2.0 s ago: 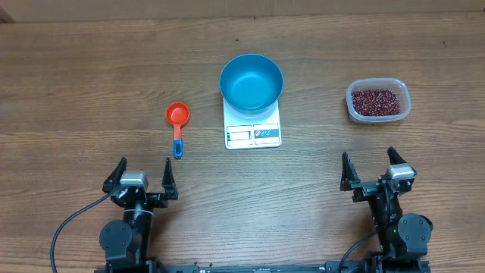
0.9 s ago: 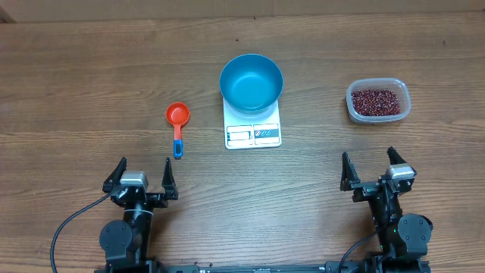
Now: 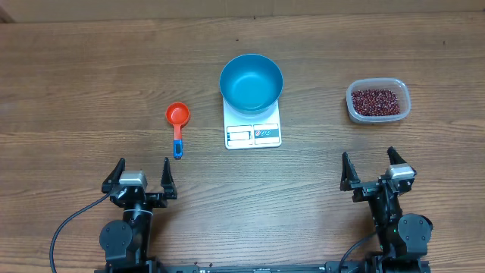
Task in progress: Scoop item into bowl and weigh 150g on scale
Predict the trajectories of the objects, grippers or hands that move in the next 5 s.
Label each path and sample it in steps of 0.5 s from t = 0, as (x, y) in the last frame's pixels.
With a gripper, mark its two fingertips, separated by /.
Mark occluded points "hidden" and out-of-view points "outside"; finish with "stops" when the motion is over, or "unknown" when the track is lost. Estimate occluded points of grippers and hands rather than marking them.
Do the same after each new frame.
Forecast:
robot's left gripper: (125, 160)/(166, 159) (127, 160)/(168, 160) (118, 154)/(162, 155) (118, 136)/(160, 137) (122, 131)/(162, 133) (120, 118)/(160, 121) (132, 122)/(167, 123) (137, 111)/(171, 113) (142, 119)/(175, 121) stops

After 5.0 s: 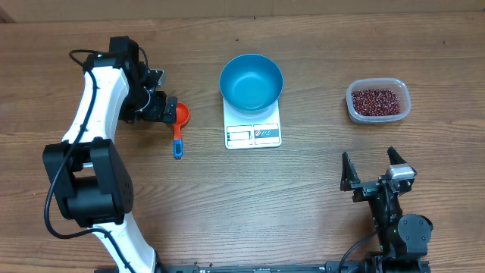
robot's left gripper: (142, 118)/(175, 120) (141, 116)/(174, 118) (141, 119)/(174, 120) (149, 112)/(182, 114) (144, 112)/(178, 113) (144, 111)/(178, 113) (146, 117)/(179, 119) (147, 119)/(180, 120) (150, 120)/(178, 121) (158, 120)/(170, 120) (164, 118)/(165, 118)

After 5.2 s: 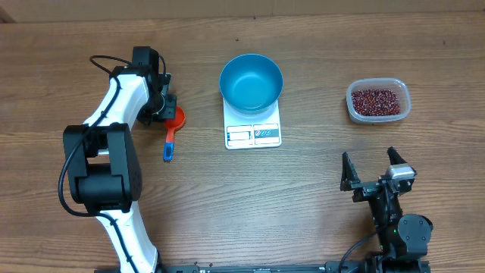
red measuring scoop with blue handle tip: (172, 129) (171, 126) (169, 117) (166, 107) (166, 106) (167, 109) (167, 111) (169, 112) (173, 112) (176, 110) (182, 109)
robot's left gripper: (165, 118)/(165, 118) (164, 118)/(164, 118) (160, 102)/(160, 102) (155, 93)/(155, 93) (153, 100)/(153, 100) (153, 104)/(153, 104) (153, 107)/(153, 107) (147, 116)/(147, 116) (154, 109)/(154, 109) (156, 107)/(156, 107) (165, 109)/(165, 108)

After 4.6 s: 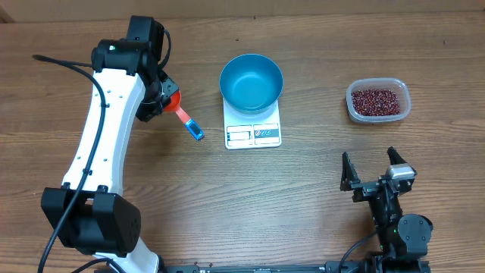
red measuring scoop with blue handle tip: (177, 109) (183, 108) (194, 110) (205, 111) (216, 112) (226, 114) (231, 114) (234, 114) (237, 114) (242, 115) (248, 117)
robot's left gripper: (158, 107)/(158, 107) (165, 109)/(165, 109) (174, 110)/(174, 109) (187, 111)/(187, 111) (196, 113)/(197, 113) (206, 116)/(206, 116) (211, 118)/(211, 118) (211, 118)/(212, 118) (217, 120)/(217, 120) (222, 123)/(222, 122) (231, 127)/(231, 126)

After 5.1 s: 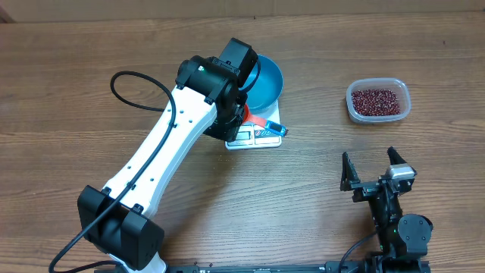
robot's right gripper: (347, 155)/(388, 149) (347, 155)/(388, 149) (347, 155)/(388, 149) (347, 155)/(388, 149) (347, 155)/(388, 149) (347, 155)/(388, 149) (347, 155)/(388, 149) (347, 155)/(388, 149) (347, 155)/(388, 149) (347, 155)/(388, 149) (336, 158)/(377, 143)

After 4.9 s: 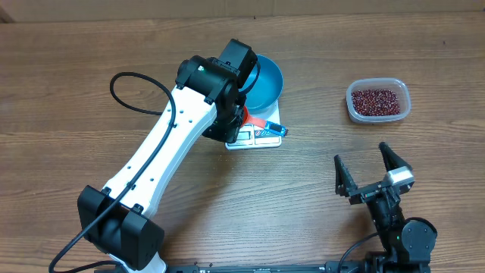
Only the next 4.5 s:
red measuring scoop with blue handle tip: (249, 118) (249, 118) (248, 118) (249, 115) (255, 111) (262, 110) (271, 112) stops
robot's left gripper: (230, 129)/(231, 129) (230, 129)/(231, 129) (231, 129)/(231, 129) (231, 129)/(231, 128) (243, 122)/(243, 122) (249, 124)/(249, 124) (259, 128)/(259, 128) stops
robot's right gripper: (338, 157)/(379, 144) (335, 160)/(371, 145) (343, 133)/(377, 124) (319, 107)/(333, 110) (303, 107)/(311, 117) (281, 114)/(289, 120) (276, 111)/(284, 117) stops

